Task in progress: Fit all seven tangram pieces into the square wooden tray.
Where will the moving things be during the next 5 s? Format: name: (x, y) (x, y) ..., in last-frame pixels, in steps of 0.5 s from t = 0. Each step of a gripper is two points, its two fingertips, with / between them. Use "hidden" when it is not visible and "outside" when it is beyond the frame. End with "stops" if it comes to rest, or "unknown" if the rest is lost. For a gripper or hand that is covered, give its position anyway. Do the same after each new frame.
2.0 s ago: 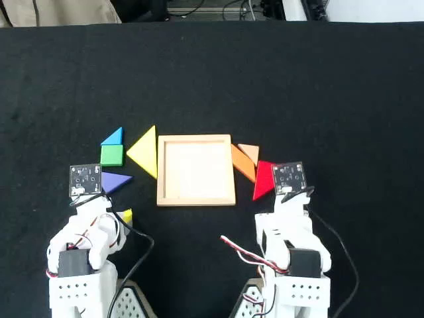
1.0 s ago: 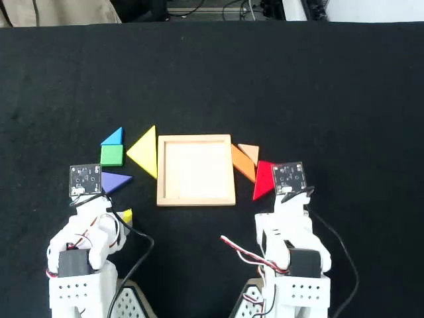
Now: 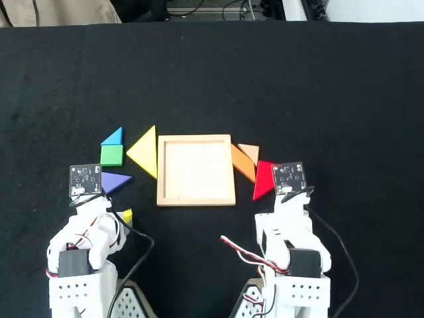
left gripper: (127, 212)/(131, 210) (127, 212)/(131, 210) (127, 212)/(131, 210) (133, 211)/(137, 209) (144, 202)/(147, 201) (124, 177)/(128, 175) (136, 175)/(140, 173) (132, 170)/(136, 168) (127, 165)/(132, 163) (125, 161)/(129, 160) (125, 161)/(129, 160)
right gripper: (270, 213)/(276, 213) (270, 213)/(276, 213) (270, 213)/(276, 213) (270, 205)/(276, 204) (270, 183)/(277, 181) (276, 189)/(282, 186) (277, 175)/(283, 169) (277, 176)/(281, 166) (278, 176)/(278, 163) (277, 178)/(276, 161) (275, 182)/(272, 162)

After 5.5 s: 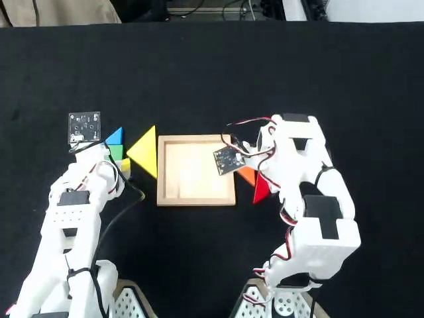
large red triangle: (269, 180) (269, 176) (270, 175) (271, 175) (271, 175) (271, 175) (270, 174) (267, 176) (262, 180) (259, 182) (259, 182)
small tan triangle: hidden (250, 153) (250, 153) (250, 153) (250, 153) (250, 153) (250, 153) (250, 153) (249, 152) (248, 149) (246, 145)
right gripper: (272, 185)/(269, 163) (269, 185)/(270, 160) (271, 184)/(272, 159) (276, 184)/(275, 159) (279, 183)/(276, 159) (278, 182)/(275, 159) (278, 181)/(275, 159) (277, 181)/(274, 158) (277, 181)/(272, 157) (272, 184)/(266, 155) (263, 189)/(255, 154)

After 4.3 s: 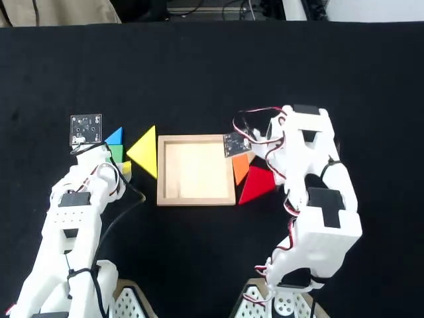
large red triangle: (259, 182) (259, 182) (259, 182) (259, 182) (259, 182) (258, 182) (257, 182) (259, 183) (232, 182) (207, 182) (198, 185)
small tan triangle: (249, 151) (247, 146) hidden hidden hidden hidden hidden hidden (262, 153) stops
right gripper: (277, 181)/(272, 156) (265, 187)/(257, 154) (263, 190)/(256, 155) (265, 191)/(257, 156) (266, 191)/(258, 158) (263, 190)/(256, 164) (261, 189)/(255, 167) (262, 189)/(257, 168) (233, 190)/(230, 169) (208, 192)/(206, 170) (199, 195)/(196, 173)

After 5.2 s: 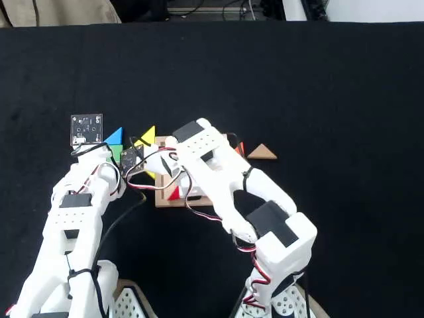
left gripper: (126, 160)/(131, 159) (126, 160)/(131, 159) (126, 160)/(131, 159) (126, 160)/(131, 159) (126, 160)/(131, 159) (132, 156)/(137, 154) (135, 153)/(143, 153) (136, 153)/(148, 154) (138, 151)/(151, 154) (144, 154)/(158, 158) (140, 156)/(153, 160)
right gripper: (195, 195)/(193, 174) (198, 192)/(195, 171) (201, 188)/(198, 169) (203, 183)/(201, 166) (206, 176)/(204, 160) (236, 171)/(244, 161) (250, 171)/(262, 164) (250, 176)/(262, 168) (252, 175)/(265, 168) stops

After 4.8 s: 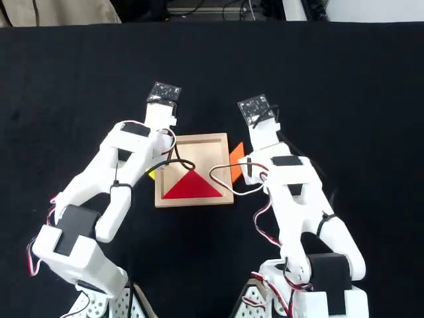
large yellow triangle: (144, 152) (135, 151) (123, 153) (119, 152) (122, 160) (123, 169) (117, 176) (111, 184) (109, 185) (114, 175) (115, 171)
green square: hidden hidden (95, 159) hidden hidden (94, 160) (94, 160) (94, 160) (94, 158) (97, 151) (97, 149)
purple triangle: hidden (109, 182) (105, 186) (104, 187) hidden hidden hidden (93, 201) (93, 199) (100, 189) (106, 186)
left gripper: (144, 155)/(157, 158) (134, 157)/(147, 162) (107, 146)/(119, 150) (123, 141)/(136, 144) (131, 145)/(144, 149) (129, 153)/(141, 158) (106, 173)/(118, 176) (83, 193)/(94, 195) (72, 195)/(83, 196) (77, 181)/(89, 182) (81, 177)/(91, 180)

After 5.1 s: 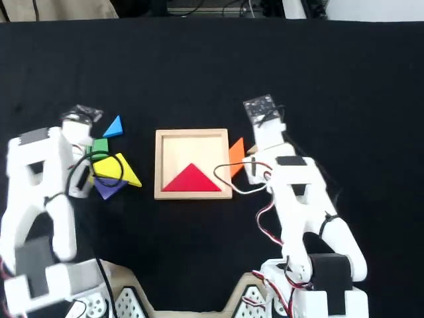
large yellow triangle: (115, 170) (115, 170) (116, 171) (116, 172) (117, 174) (117, 173) (118, 171) (123, 166) (138, 166) stops
left gripper: (81, 177)/(91, 180) (50, 180)/(58, 180) (70, 179)/(77, 180) (89, 177)/(96, 179) (108, 176)/(116, 178) (103, 173)/(112, 175) (98, 169)/(108, 171) (101, 159)/(112, 160) (134, 145)/(146, 146) (131, 161)/(154, 144) (118, 162)/(148, 134)
right gripper: (258, 176)/(270, 169) (292, 146)/(305, 143) (284, 154)/(297, 150) (276, 161)/(289, 157) (268, 169)/(281, 164) (250, 181)/(263, 174) (237, 191)/(248, 183) stops

